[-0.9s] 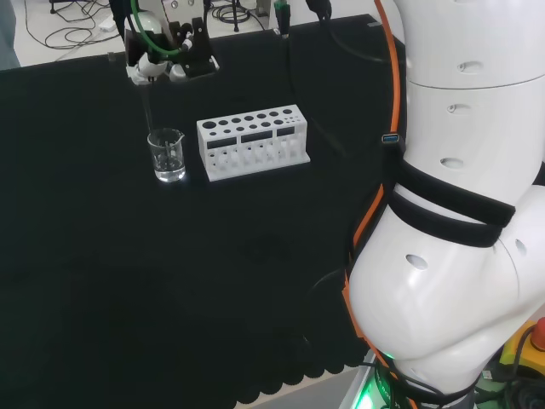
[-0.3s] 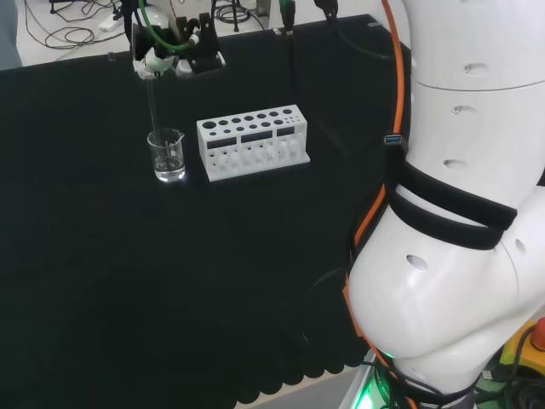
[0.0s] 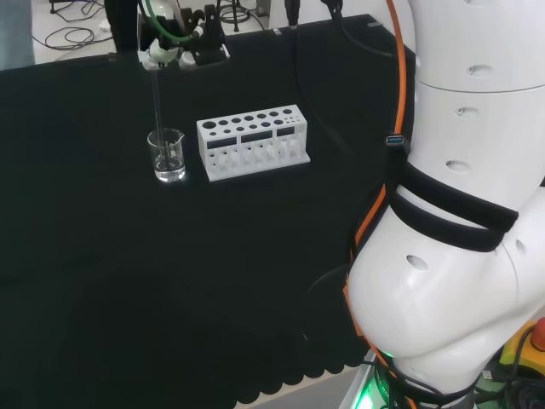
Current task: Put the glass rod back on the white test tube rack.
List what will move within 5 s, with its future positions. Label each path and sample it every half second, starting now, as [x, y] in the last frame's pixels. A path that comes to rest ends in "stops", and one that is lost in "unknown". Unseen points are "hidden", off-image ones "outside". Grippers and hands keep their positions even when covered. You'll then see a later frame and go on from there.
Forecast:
clear glass rod: [158, 105] [166, 88] [174, 73] [184, 67] [194, 66] [207, 70] [211, 75] [211, 79] [212, 85] [213, 91] [213, 98]
robot's hand: [165, 62] [174, 44] [183, 23] [195, 17] [205, 18] [220, 25] [223, 27] [223, 33] [221, 39] [225, 43] [221, 55]

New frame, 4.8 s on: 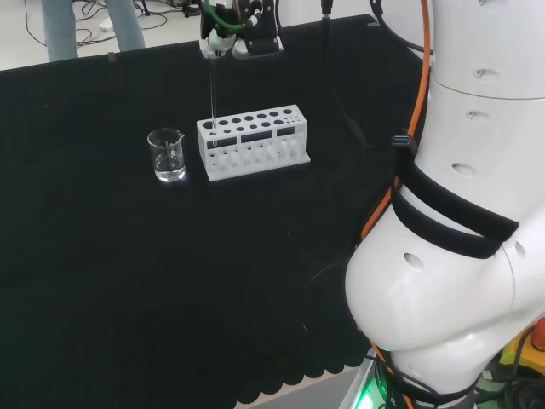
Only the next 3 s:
clear glass rod: [214, 95] [211, 103] [210, 110] stops
robot's hand: [223, 52] [217, 62] [216, 67] [217, 75] [220, 78] [222, 73] [227, 61]

